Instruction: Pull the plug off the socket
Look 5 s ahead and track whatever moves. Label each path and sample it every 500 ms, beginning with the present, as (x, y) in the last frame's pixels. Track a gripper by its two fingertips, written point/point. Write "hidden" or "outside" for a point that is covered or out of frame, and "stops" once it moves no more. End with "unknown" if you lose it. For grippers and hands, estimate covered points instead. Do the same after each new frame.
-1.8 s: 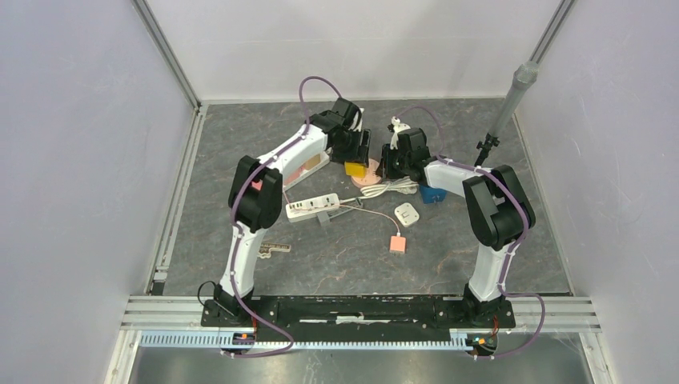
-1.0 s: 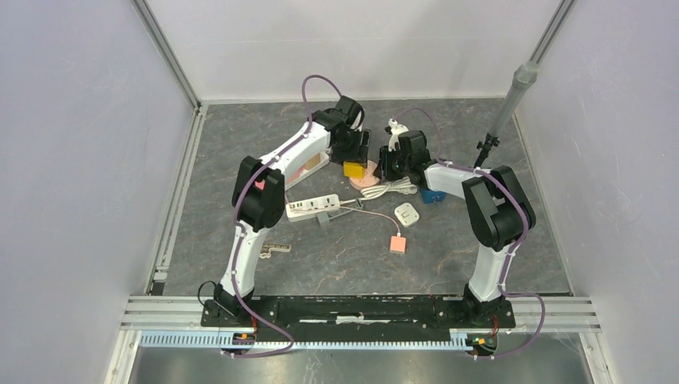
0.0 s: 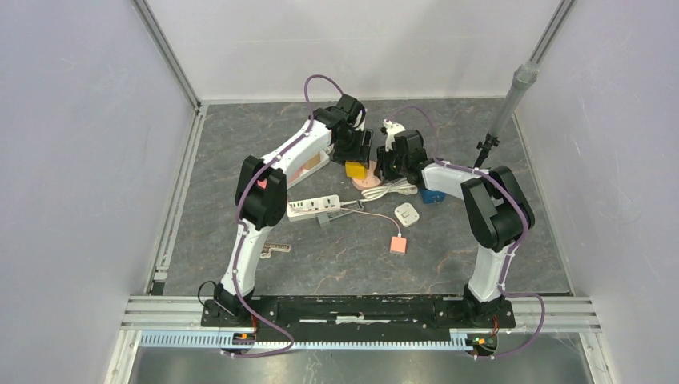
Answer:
yellow cube adapter: (356, 168) (356, 168) (356, 167) (354, 166) (358, 153) (359, 146) (356, 176) (361, 221) (369, 242) (377, 244) (383, 244)
robot's left gripper: (352, 165)/(370, 167) (351, 164)/(369, 166) (348, 162)/(365, 161) (349, 163)/(367, 165) (348, 158)/(365, 158) (354, 145)/(370, 143) (348, 174)/(362, 176) (360, 218)/(371, 223) (361, 236)/(375, 242) (359, 230)/(377, 239) (339, 188)/(362, 199)
robot's right gripper: (376, 174)/(383, 172) (376, 173)/(383, 171) (374, 171)/(380, 169) (373, 171)/(380, 169) (373, 171)/(380, 169) (371, 169)/(378, 167) (373, 160)/(392, 156) (378, 133)/(398, 127) (375, 133)/(395, 124) (378, 140)/(399, 132) (364, 145)/(385, 136)

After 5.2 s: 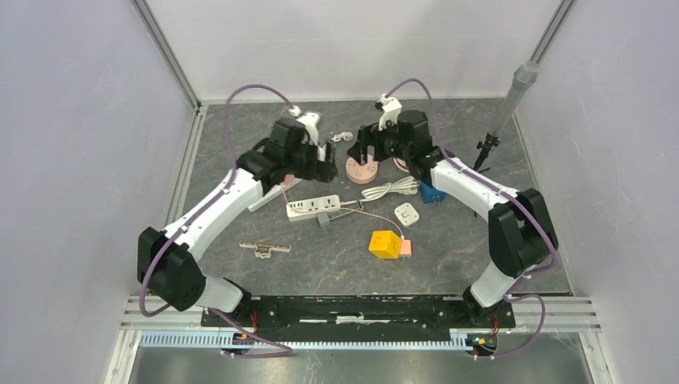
robot's left gripper: (310, 167)/(336, 171) (258, 148)/(283, 138) (249, 157)/(271, 143) (242, 162)/(262, 148) (249, 179)/(267, 165) (252, 180)/(270, 165) (236, 187)/(254, 169) (242, 204)/(252, 195) (246, 202)/(254, 194) (251, 200)/(256, 194) (254, 198)/(259, 194)
robot's right gripper: (348, 152)/(369, 143) (310, 162)/(332, 149) (303, 163)/(322, 150) (305, 161)/(319, 151) (311, 161)/(325, 153) (311, 161)/(328, 151) (307, 158)/(324, 147) stops

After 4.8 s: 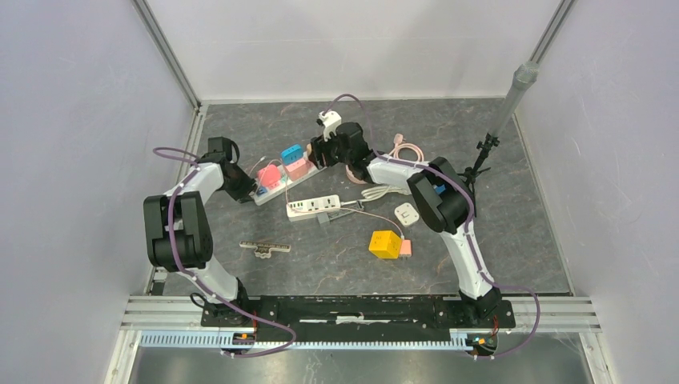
robot's left gripper: (253, 199)/(258, 194) (255, 198)/(259, 194) (255, 198)/(259, 194) (255, 198)/(259, 194) (255, 197)/(259, 193) (258, 198)/(261, 194) (255, 204)/(259, 201) (253, 195)/(265, 182) (262, 198)/(269, 190) stops
robot's right gripper: (311, 157)/(324, 148) (312, 156)/(326, 147) (312, 156)/(326, 147) (313, 155)/(327, 147) (315, 157)/(330, 148) (326, 154)/(341, 146) (317, 156)/(331, 146) stops

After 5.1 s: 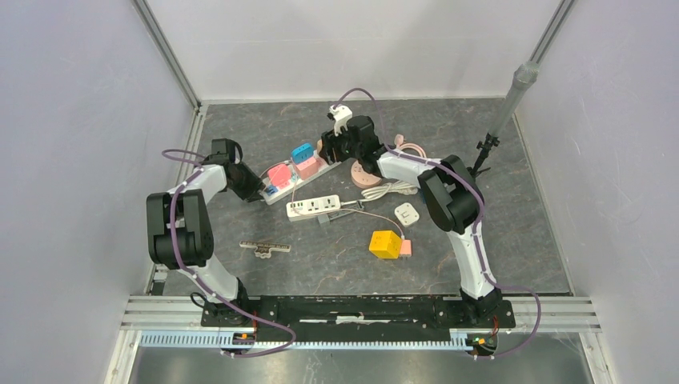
tan cube adapter: (328, 146) (334, 144) (331, 146) hidden hidden (379, 144) (380, 145) (383, 145) hidden (385, 144) hidden
robot's left gripper: (264, 197)/(268, 192) (266, 196)/(270, 191) (267, 195)/(270, 192) (267, 195)/(270, 192) (267, 195)/(270, 192) (265, 197)/(272, 190) (262, 201)/(274, 189) (259, 202)/(273, 189) (252, 195)/(266, 180) (251, 170)/(266, 154) (276, 172)/(292, 159)
robot's right gripper: (320, 154)/(333, 146) (326, 149)/(339, 144) (325, 153)/(338, 144) (316, 142)/(330, 132) (330, 144)/(345, 136) (365, 140)/(381, 138) (368, 143)/(386, 142) (365, 128)/(389, 126) (321, 138)/(341, 124) (298, 152)/(311, 135) (304, 155)/(307, 141)

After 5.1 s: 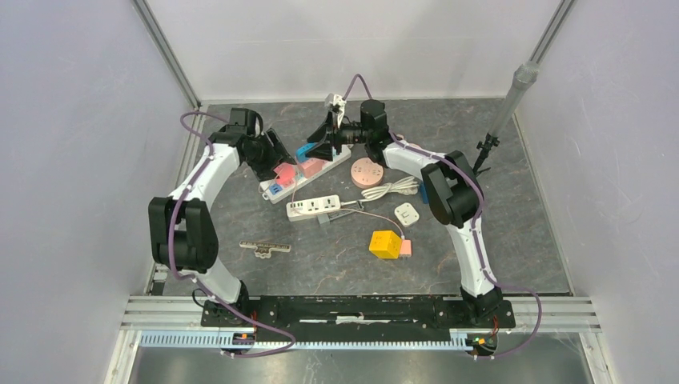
robot's left gripper: (279, 175)/(294, 162) (280, 176)/(295, 164) (279, 170)/(294, 158) (279, 171)/(294, 158) (280, 172)/(295, 160) (282, 173)/(296, 161) (276, 157)/(291, 145) (284, 150)/(294, 141) (295, 161)/(303, 153) stops
robot's right gripper: (306, 156)/(307, 142) (306, 154)/(308, 139) (307, 148)/(319, 132) (303, 151)/(309, 138) (308, 147)/(308, 141) (307, 156)/(307, 147) (314, 150)/(317, 145) (318, 161)/(326, 158) (312, 155)/(330, 153) (306, 148)/(320, 154) (307, 156)/(316, 163)

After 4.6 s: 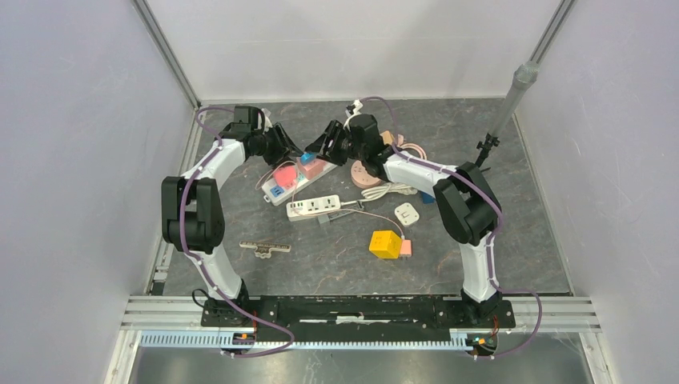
light blue plug: (307, 158) (304, 160) (306, 159) (307, 160) (310, 162) (310, 161) (310, 159) (308, 149) (323, 134) (386, 155) (425, 196)
robot's left gripper: (295, 162)/(304, 155) (295, 163)/(303, 156) (295, 159)/(304, 152) (300, 157)/(304, 154) (302, 167)/(306, 164) (297, 147)/(302, 143) (297, 160)/(301, 157) (296, 164)/(299, 162) (293, 154)/(300, 149) (245, 142)/(269, 127) (201, 156)/(225, 136)
robot's right gripper: (306, 150)/(317, 155) (306, 157)/(318, 167) (305, 152)/(314, 161) (308, 155)/(317, 166) (311, 159)/(316, 166) (312, 161)/(313, 163) (311, 160)/(312, 163) (308, 145)/(308, 147) (319, 137)/(321, 138) (384, 151)/(388, 151) (430, 199)/(434, 199)

